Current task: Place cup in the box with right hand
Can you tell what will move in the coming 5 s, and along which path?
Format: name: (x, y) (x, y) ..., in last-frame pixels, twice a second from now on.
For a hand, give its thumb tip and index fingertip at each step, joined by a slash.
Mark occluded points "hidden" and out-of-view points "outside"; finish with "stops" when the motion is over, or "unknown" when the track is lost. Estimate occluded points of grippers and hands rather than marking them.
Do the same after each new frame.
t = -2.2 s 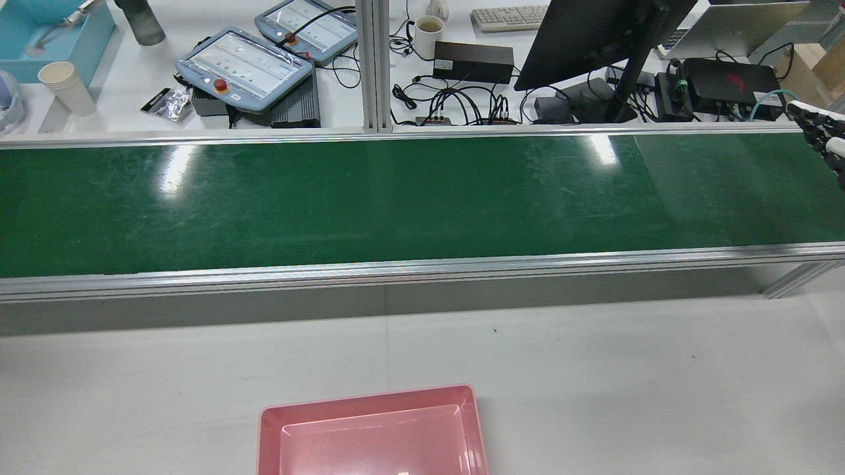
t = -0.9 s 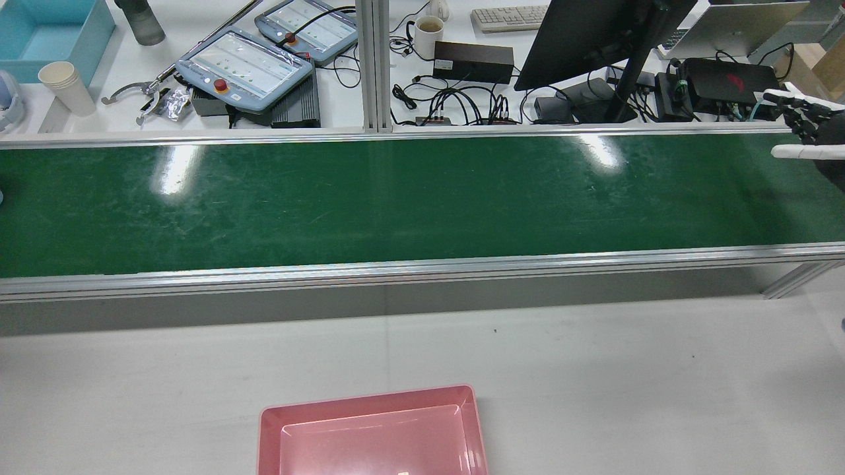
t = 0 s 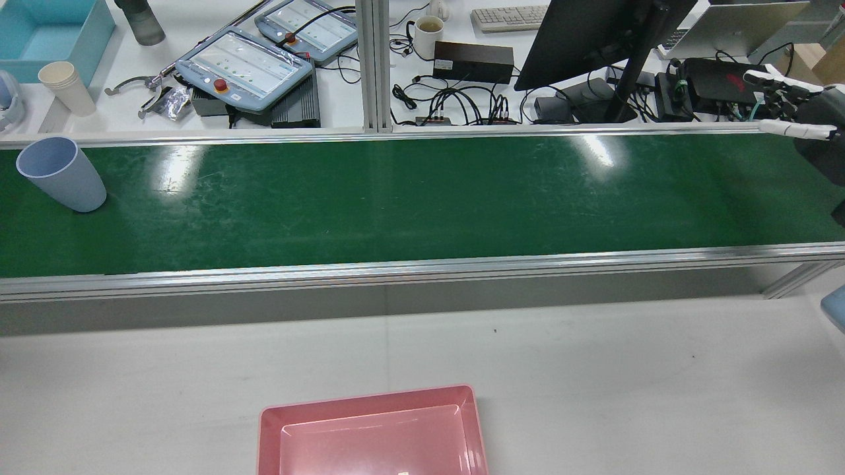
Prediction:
blue plastic cup: (62, 173) (122, 171) (182, 169) (241, 167) (298, 166) (354, 164) (410, 163) (463, 161) (515, 160) (567, 159) (618, 158)
white five-fingered robot hand: (760, 125)/(746, 75) (766, 121)/(748, 71) (772, 121)/(753, 71) (774, 126)/(754, 76) (773, 129)/(753, 78) (778, 130)/(756, 79) (783, 132)/(761, 80) (783, 131)/(761, 80) (771, 139)/(748, 89) (755, 150)/(733, 101) (748, 156)/(727, 106)

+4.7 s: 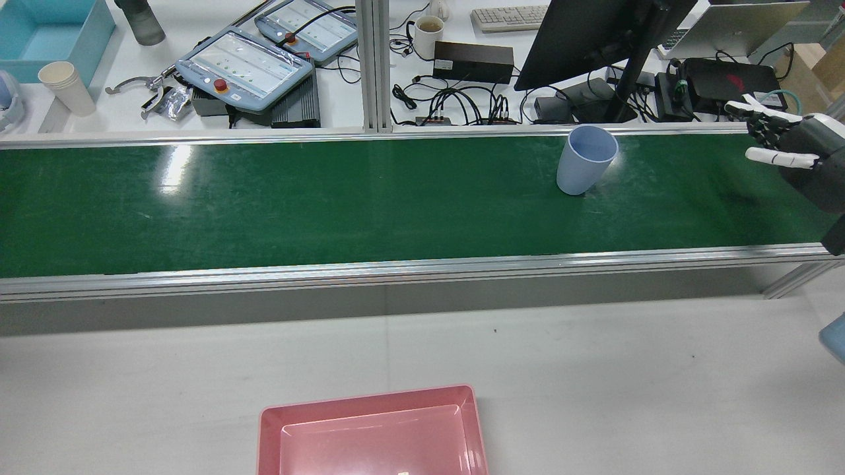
blue plastic cup: (586, 158) (637, 157) (685, 156) (720, 153) (753, 151) (694, 187) (610, 234) (525, 281) (479, 334) (448, 390) (406, 441)
white five-fingered robot hand: (749, 154)/(727, 106) (748, 158)/(727, 107) (738, 167)/(719, 117) (736, 173)/(719, 129) (734, 178)/(719, 140) (671, 220)/(651, 180) (590, 272)/(563, 227) (508, 324)/(475, 274) (468, 382)/(429, 305) (441, 441)/(398, 330) (428, 452)/(386, 339)

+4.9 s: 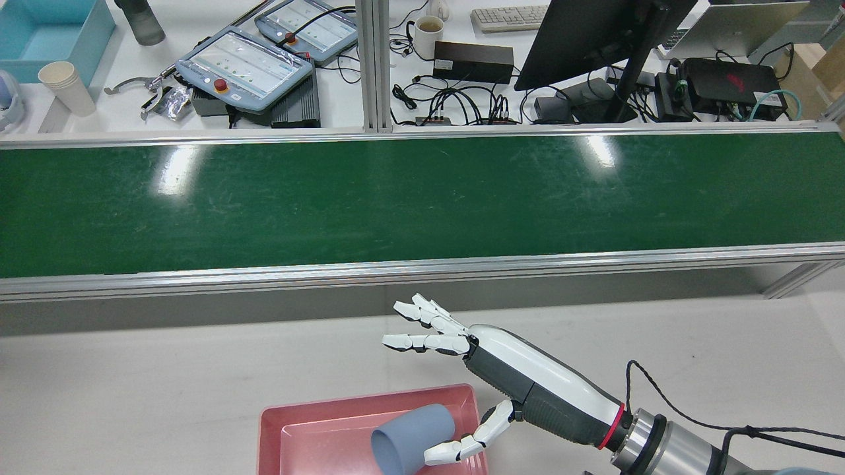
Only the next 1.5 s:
blue plastic cup: (412, 439) (374, 451) (364, 439) (363, 436)
white five-fingered robot hand: (428, 458)/(385, 340) (439, 414)/(400, 320) (571, 263)/(538, 171) (725, 154)/(708, 79)

